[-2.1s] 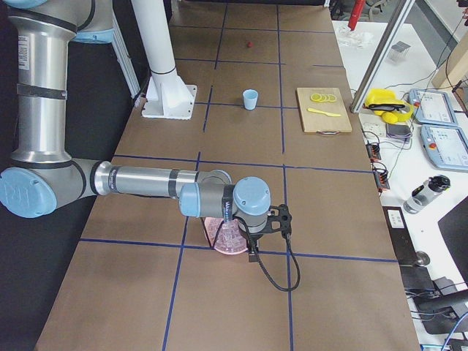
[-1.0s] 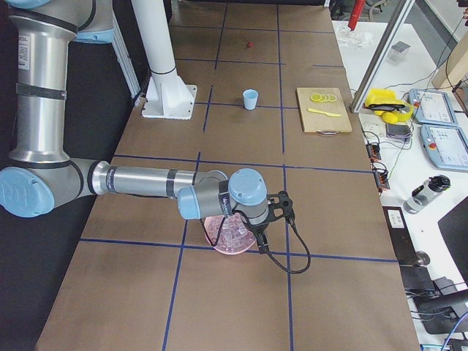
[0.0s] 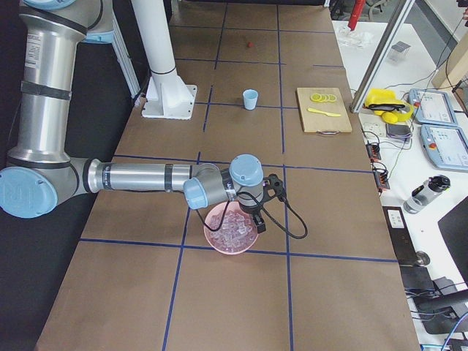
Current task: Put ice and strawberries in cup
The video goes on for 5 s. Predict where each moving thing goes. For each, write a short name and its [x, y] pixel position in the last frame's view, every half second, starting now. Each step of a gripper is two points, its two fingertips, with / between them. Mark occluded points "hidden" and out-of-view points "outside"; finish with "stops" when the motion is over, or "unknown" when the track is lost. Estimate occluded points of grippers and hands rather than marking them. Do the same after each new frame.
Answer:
clear ice cube: [244, 233] [244, 233] [244, 233] [244, 233] [244, 233] [244, 233] [245, 229] [247, 220] [254, 192] [259, 160] [260, 122]
robot's right gripper: [249, 206]/[259, 228] [246, 211]/[255, 229] [243, 216]/[251, 230] [241, 221]/[249, 233] [240, 222]/[247, 234] [240, 223]/[246, 234] [241, 226]/[244, 231] [243, 215]/[246, 220] [250, 182]/[252, 186] [269, 144]/[271, 149] [271, 100]/[271, 104]

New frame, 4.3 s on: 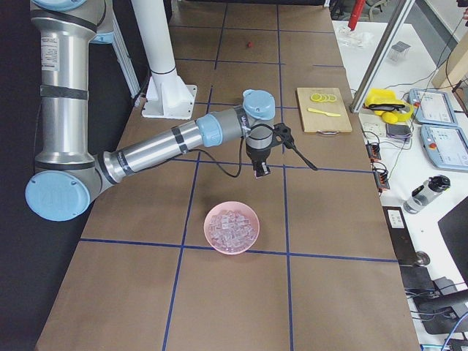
clear ice cube: [259, 176] [260, 138] [260, 100] [258, 90] [255, 90] [252, 91] hidden hidden hidden hidden hidden
robot's right gripper: [262, 162]/[264, 166] [274, 115]/[275, 119] [263, 90]/[263, 93] [256, 82]/[256, 85] [252, 84]/[252, 87] [252, 87]/[252, 89] [252, 85]/[252, 93] [251, 80]/[250, 92] [250, 87]/[252, 100] [250, 110]/[255, 123] [248, 144]/[257, 159]

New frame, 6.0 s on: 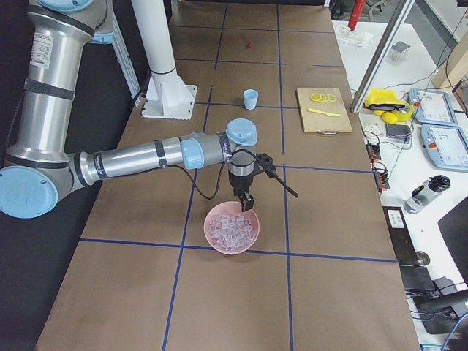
robot's right gripper: [237, 194]/[245, 210] [234, 211]/[240, 223] [233, 218]/[238, 231] [232, 222]/[237, 233] [231, 222]/[235, 232] [229, 225]/[234, 235] [227, 229]/[232, 239] [225, 230]/[230, 240] [224, 232]/[228, 241] [223, 233]/[227, 242] [226, 230]/[230, 239]

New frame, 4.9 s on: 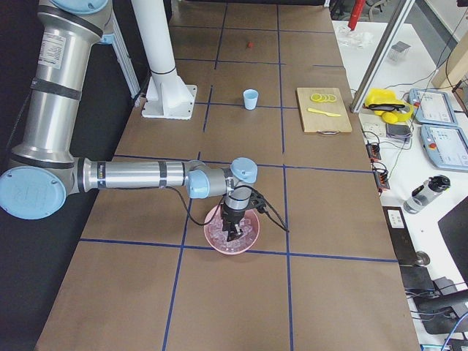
clear ice cube: [227, 241] [227, 241] [228, 239] [228, 236] [239, 214] [257, 178] [269, 143] [264, 113] [258, 83] [254, 88] [251, 91]
robot's right gripper: [225, 231]/[229, 240] [225, 231]/[230, 240] [225, 232]/[229, 241] [226, 234]/[229, 239] [230, 216]/[232, 221] [251, 181]/[254, 185] [272, 136]/[274, 140] [267, 97]/[268, 101] [258, 80]/[258, 83] [254, 83]/[254, 86] [250, 89]/[250, 91]

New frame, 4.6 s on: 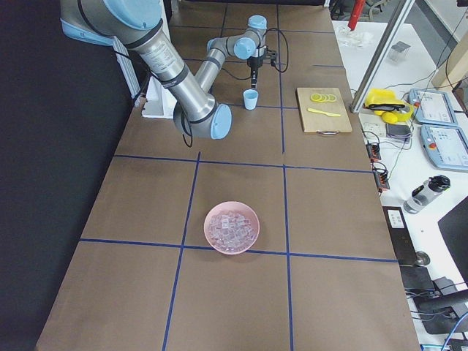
robot's right gripper: [253, 84]/[253, 87] [250, 89]/[249, 92] [249, 88]/[249, 92] [254, 81]/[253, 92] [261, 89]/[262, 103] [258, 122]/[261, 139] [242, 160]/[248, 178] [232, 188]/[237, 207] [229, 201]/[233, 220] [226, 213]/[231, 230] [224, 216]/[230, 231]

